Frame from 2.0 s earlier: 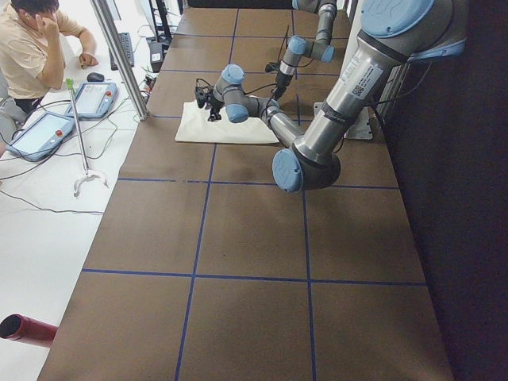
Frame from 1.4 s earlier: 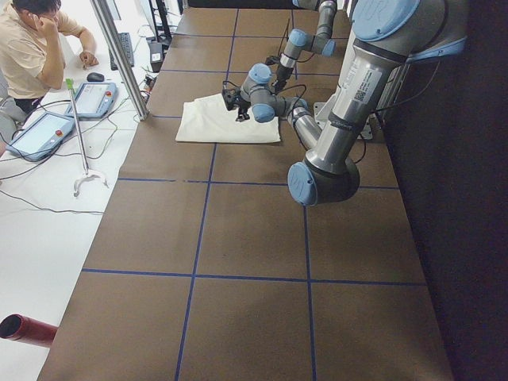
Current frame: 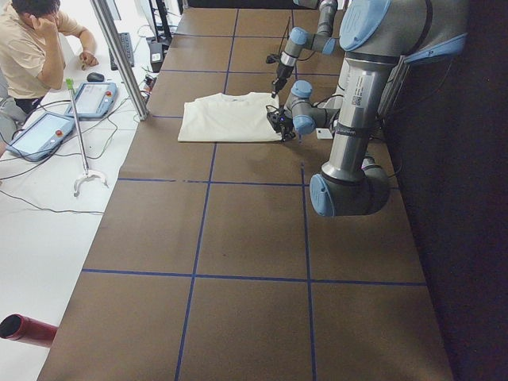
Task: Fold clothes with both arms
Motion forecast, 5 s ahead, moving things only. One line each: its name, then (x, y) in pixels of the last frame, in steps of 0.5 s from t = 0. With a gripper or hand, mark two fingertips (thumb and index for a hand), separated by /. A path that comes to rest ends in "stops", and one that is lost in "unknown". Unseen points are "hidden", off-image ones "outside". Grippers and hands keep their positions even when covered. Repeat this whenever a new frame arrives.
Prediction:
cream shirt: (232, 118) (234, 118) (237, 118) (243, 118) (245, 118) (238, 119) (232, 120) (230, 120) stops
hand on the left: (36, 25)/(31, 16) (38, 25)/(33, 16) (40, 25)/(36, 16) (47, 27)/(46, 19) (53, 27)/(56, 22) (53, 26)/(57, 20) (54, 26)/(58, 19) (53, 26)/(56, 20) (53, 26)/(55, 21) (54, 27)/(58, 22) (59, 29)/(64, 25)
robot's left gripper: (282, 141)/(277, 133) (282, 141)/(278, 135) (285, 127)/(284, 127) (299, 113)/(299, 113) (275, 108)/(275, 107) (245, 116)/(245, 116) (227, 126)/(227, 126) (213, 131)/(212, 129) (214, 133)/(213, 126) (223, 125)/(222, 125) (245, 127)/(245, 127)
robot's right gripper: (273, 98)/(273, 98) (273, 98)/(273, 98) (274, 95)/(275, 95) (285, 83)/(285, 83) (272, 81)/(272, 81) (242, 87)/(243, 87) (232, 96)/(232, 96) (222, 99)/(223, 99) (221, 100)/(221, 100) (210, 94)/(215, 92) (205, 86)/(216, 82)

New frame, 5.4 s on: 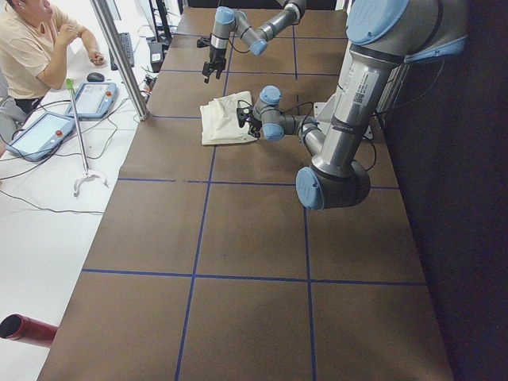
hand on the left: (62, 31)/(69, 26) (73, 39)/(80, 37) (83, 48)/(91, 48) (94, 56)/(103, 59) stops
robot's left gripper: (249, 133)/(249, 133) (241, 136)/(241, 136) (238, 142)/(238, 142) (237, 141)/(237, 141) (229, 147)/(229, 147) (208, 172)/(208, 171) (190, 206)/(190, 206) (218, 236)/(227, 216) (230, 256)/(238, 229) (225, 265)/(230, 236) (218, 270)/(224, 241)
robot's right gripper: (207, 84)/(217, 80) (208, 83)/(218, 79) (209, 84)/(219, 80) (210, 84)/(220, 80) (219, 70)/(227, 65) (228, 42)/(232, 35) (237, 11)/(238, 4) (252, 4)/outside (258, 6)/outside stops

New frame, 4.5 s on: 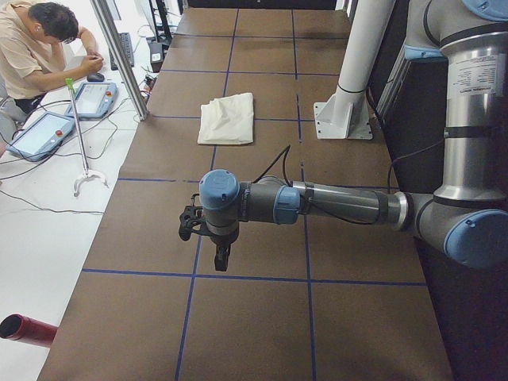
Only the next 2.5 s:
robot's left gripper: (224, 265)/(229, 237) (218, 270)/(224, 241) (214, 272)/(221, 243) (216, 274)/(223, 245) (218, 276)/(224, 247) (222, 283)/(227, 254)

